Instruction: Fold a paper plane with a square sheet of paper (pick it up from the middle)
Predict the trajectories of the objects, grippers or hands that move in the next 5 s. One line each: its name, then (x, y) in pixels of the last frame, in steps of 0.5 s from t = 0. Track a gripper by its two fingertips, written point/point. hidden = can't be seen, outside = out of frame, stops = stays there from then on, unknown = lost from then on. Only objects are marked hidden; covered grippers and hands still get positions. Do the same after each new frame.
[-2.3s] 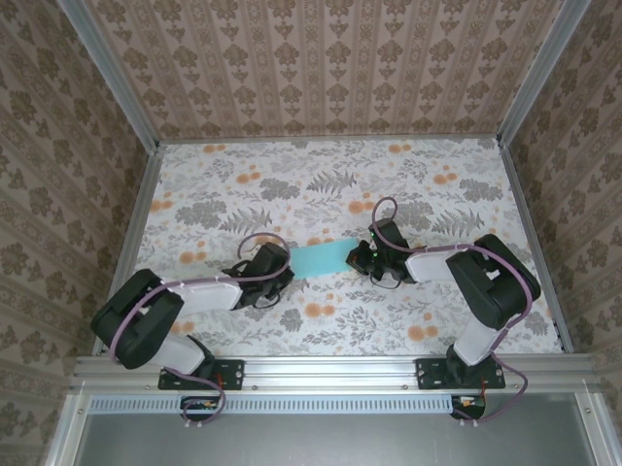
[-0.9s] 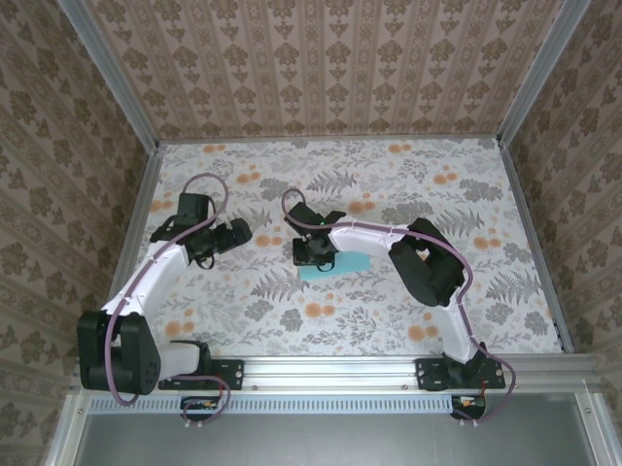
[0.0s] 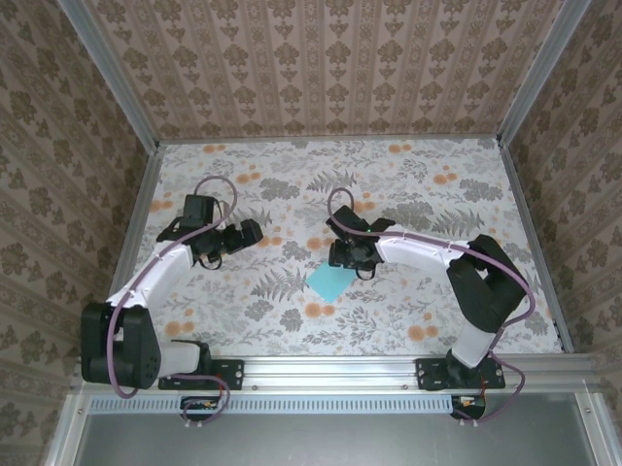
turquoise paper sheet: (338, 271) (337, 271) (327, 265) stops
robot's left gripper: (229, 248)/(257, 235) (243, 256)/(270, 244) (272, 263)/(294, 253) (289, 276)/(306, 268) (293, 284)/(310, 276) (296, 288)/(314, 279) (300, 292)/(317, 284) (306, 290)/(320, 284) (316, 276)/(328, 271) (321, 272)/(331, 267) (322, 271)/(330, 267)
robot's right gripper: (337, 259)/(355, 262) (347, 257)/(364, 262) (330, 249)/(346, 250) (327, 250)/(340, 251) (330, 251)/(343, 253) (332, 251)/(342, 253) (332, 251)/(342, 253) (332, 251)/(342, 253) (333, 251)/(343, 253) (332, 250)/(343, 254) (336, 259)/(347, 263)

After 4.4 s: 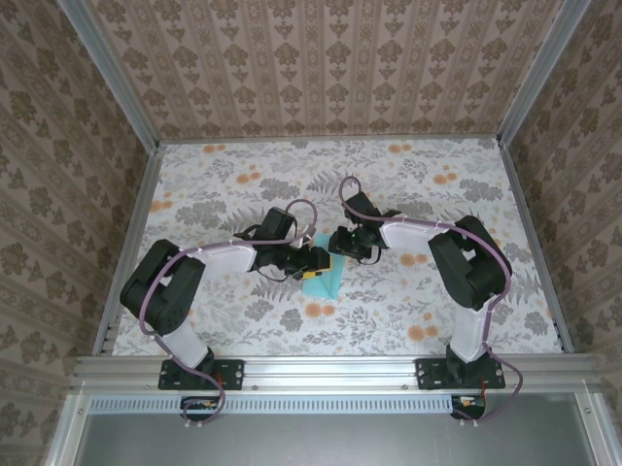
robot's right gripper: (333, 250)/(342, 253) (335, 256)/(346, 260) (335, 265)/(343, 268) (332, 268)/(339, 270) (335, 271)/(336, 271) stops

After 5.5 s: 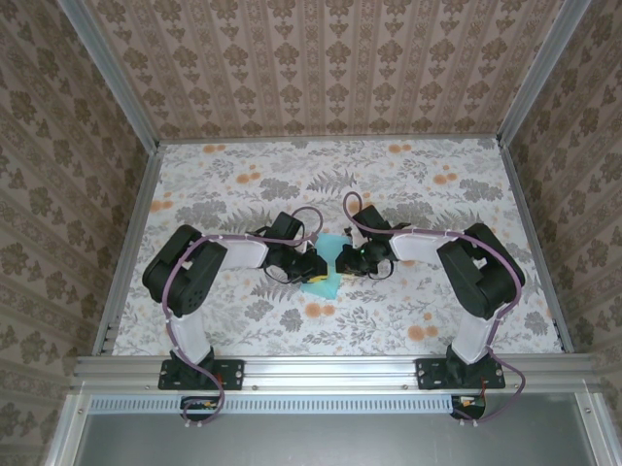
robot's left gripper: (324, 277)/(327, 276) (324, 277)/(326, 276) (324, 277)/(326, 276) (324, 277)/(325, 276) (323, 277)/(325, 276) (323, 277)/(325, 276) (323, 277)/(325, 276) (323, 277)/(325, 277) (323, 277)/(325, 277) (323, 277)/(325, 276) (312, 268)/(314, 267)
robot's right gripper: (337, 271)/(341, 272) (338, 275)/(340, 275) (329, 290)/(331, 290) (330, 294)/(332, 294) (328, 298)/(330, 298) (330, 299)/(332, 299) (325, 291)/(327, 292) (331, 298)/(333, 298) stops

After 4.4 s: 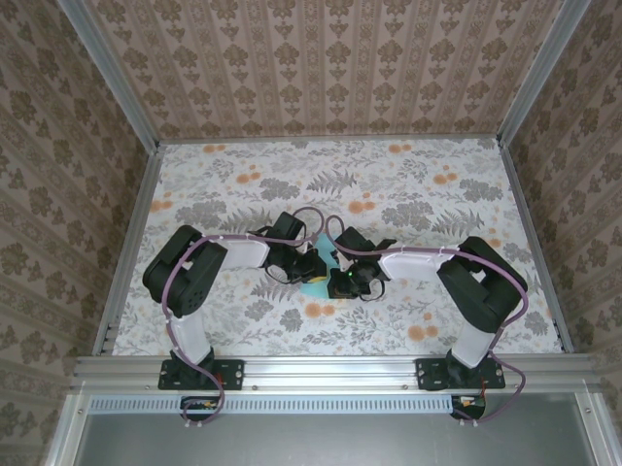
robot's left gripper: (323, 277)/(325, 276) (314, 270)/(316, 269) (301, 250)/(303, 250) (312, 262)/(313, 261) (317, 264)/(318, 264) (317, 265)/(317, 265) (316, 265)/(317, 265) (317, 266)/(317, 266) (317, 266)/(318, 265) (321, 260)/(322, 259) (326, 273)/(327, 272)
robot's right gripper: (331, 297)/(333, 297) (332, 298)/(334, 298) (332, 297)/(333, 297) (323, 285)/(325, 285) (325, 282)/(326, 283) (325, 281)/(326, 281) (321, 281)/(321, 281) (332, 294)/(333, 294) (341, 297)/(342, 297) (330, 279)/(332, 280) (332, 287)/(333, 287)

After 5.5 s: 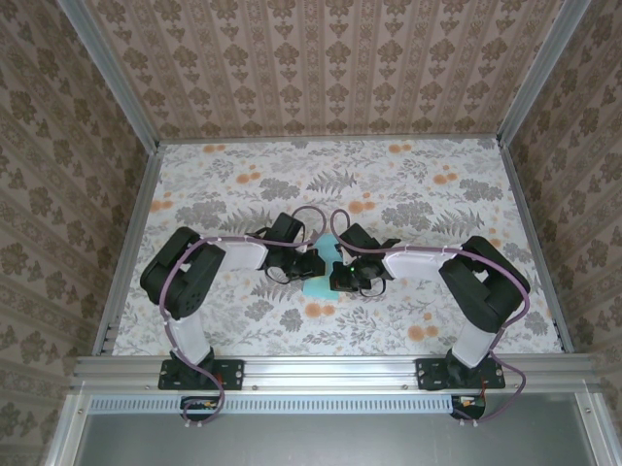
turquoise paper sheet: (326, 266) (326, 266) (316, 257) (311, 251) (311, 251) (312, 251) (314, 251) (314, 250) (303, 239) (285, 225) (269, 231)
robot's left gripper: (322, 274)/(324, 273) (315, 267)/(316, 266) (297, 250)/(304, 248) (284, 250)/(298, 245) (277, 257)/(293, 247) (288, 254)/(299, 245) (300, 257)/(309, 250) (308, 256)/(313, 253) (307, 253)/(308, 253) (283, 228)/(283, 228) (281, 234)/(281, 234)
robot's right gripper: (333, 288)/(334, 288) (333, 289)/(334, 289) (330, 278)/(338, 279) (323, 255)/(333, 257) (319, 252)/(327, 254) (322, 252)/(324, 253) (324, 254)/(326, 254) (324, 254)/(327, 255) (333, 232)/(352, 239) (366, 221)/(397, 229) (386, 229)/(418, 239)

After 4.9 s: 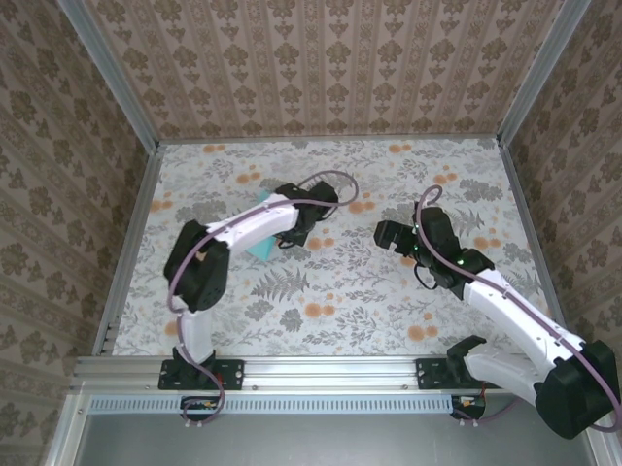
turquoise paper sheet: (268, 226) (280, 243) (297, 245) (304, 243) (312, 250) (325, 261) (332, 267) stops
robot's left gripper: (278, 231)/(278, 231) (299, 247)/(302, 248) (311, 238)/(334, 246) (246, 240)/(279, 234) (216, 249)/(245, 234) (224, 247)/(249, 232) (267, 246)/(280, 240) (317, 253)/(321, 251) (319, 258)/(322, 257) stops
robot's right gripper: (381, 229)/(414, 238) (397, 230)/(429, 242) (395, 234)/(426, 246) (328, 234)/(357, 240) (271, 242)/(297, 245) (280, 260)/(305, 256) (310, 269)/(334, 266) (343, 275)/(366, 282) (340, 280)/(356, 287) (336, 285)/(351, 292) (338, 287)/(348, 293)

